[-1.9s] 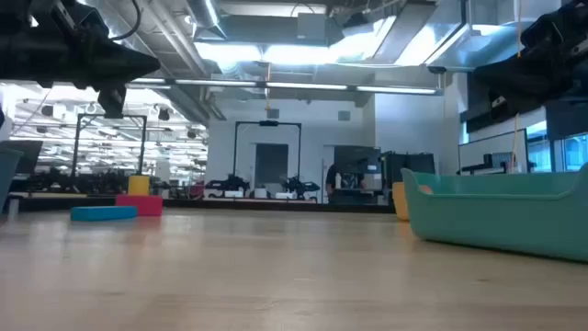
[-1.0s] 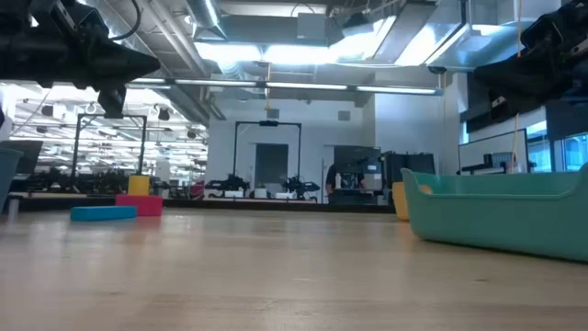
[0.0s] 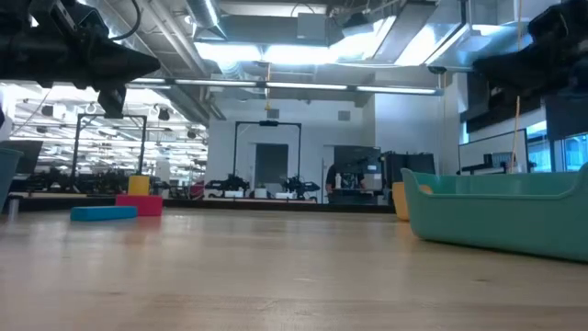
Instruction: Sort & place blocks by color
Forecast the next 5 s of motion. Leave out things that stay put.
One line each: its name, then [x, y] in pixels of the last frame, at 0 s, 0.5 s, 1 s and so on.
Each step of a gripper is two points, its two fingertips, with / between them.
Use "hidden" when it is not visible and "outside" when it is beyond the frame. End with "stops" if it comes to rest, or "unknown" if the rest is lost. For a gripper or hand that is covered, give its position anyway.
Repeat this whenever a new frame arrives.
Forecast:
thick blue block: hidden hidden hidden hidden hidden hidden hidden [437, 77] [399, 60] [419, 135] [431, 179]
robot's right gripper: [474, 58]/[473, 59] outside [442, 22]/[446, 49] [511, 134]/[485, 144] [510, 198]/[482, 196] [495, 218]/[470, 213] [480, 166]/[468, 169] [428, 56]/[425, 68] [382, 39]/[384, 51] [407, 133]/[411, 135] [417, 177]/[423, 178]

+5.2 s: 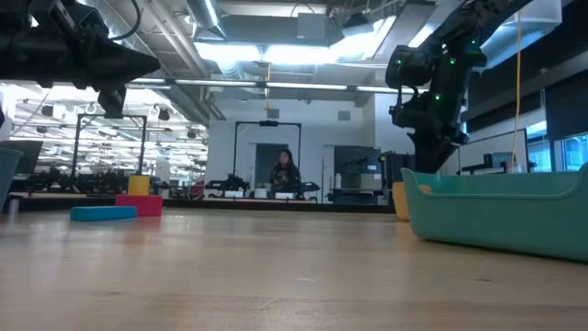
flat blue block: [104, 213] [104, 213] [104, 213] [104, 213] [104, 213] [104, 213] [104, 213] [107, 213] [169, 157] [290, 80] [332, 93]
robot's left gripper: [160, 65]/[160, 65] [160, 65]/[160, 65] [160, 65]/[160, 65] [160, 53]/[160, 53] [168, 33]/[168, 29] [150, 110]/[163, 96] [107, 184]/[128, 184] [92, 219]/[111, 225] [170, 163]/[176, 160] [293, 81]/[295, 79] [334, 103]/[335, 102]
robot's right gripper: [418, 178]/[424, 178] [416, 171]/[432, 173] [399, 81]/[409, 107] outside outside outside outside outside outside [349, 46]/[363, 95] [329, 66]/[346, 115]

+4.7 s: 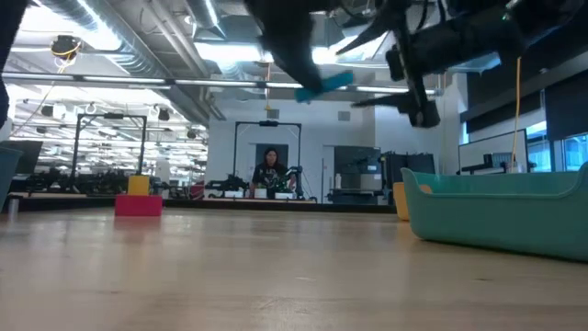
flat blue block: [324, 86] [337, 97] [337, 97] [425, 106] [428, 158] hidden hidden hidden hidden hidden hidden
robot's left gripper: [321, 96]/[322, 94] [332, 107]/[334, 105] [331, 101]/[335, 98] [277, 14]/outside outside outside outside outside outside outside outside
robot's right gripper: [333, 58]/[348, 107] [332, 75]/[345, 110] [341, 90]/[344, 98] [426, 100]/[430, 104] [426, 151]/[431, 152] [412, 181]/[418, 182] [413, 181]/[422, 183] [423, 130]/[430, 133] outside outside outside

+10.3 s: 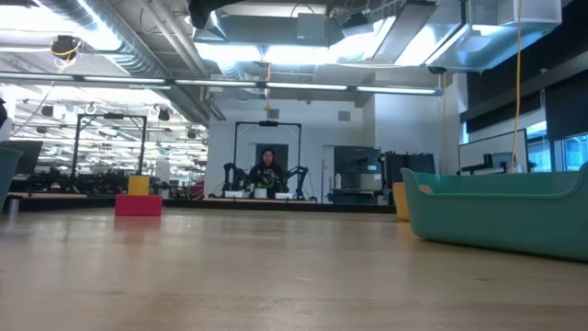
robot's right gripper: outside outside outside outside outside outside outside outside outside outside outside/[350, 10]

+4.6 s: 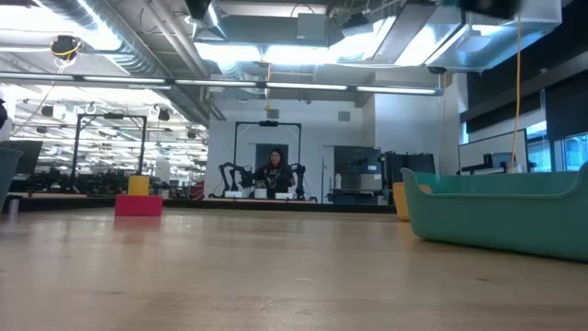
blue arch block: hidden hidden hidden [418, 24] [406, 58] [410, 115] [424, 176] hidden hidden hidden hidden
robot's left gripper: outside outside outside outside outside outside [242, 10]/outside stops
robot's right gripper: outside outside/[355, 11] [417, 14]/[416, 35] [410, 3]/[405, 24] [392, 59]/[396, 72] [396, 119]/[405, 124] [411, 175]/[423, 177] [405, 169]/[434, 175] [385, 46]/[394, 80] outside/[375, 13] outside/[373, 11]

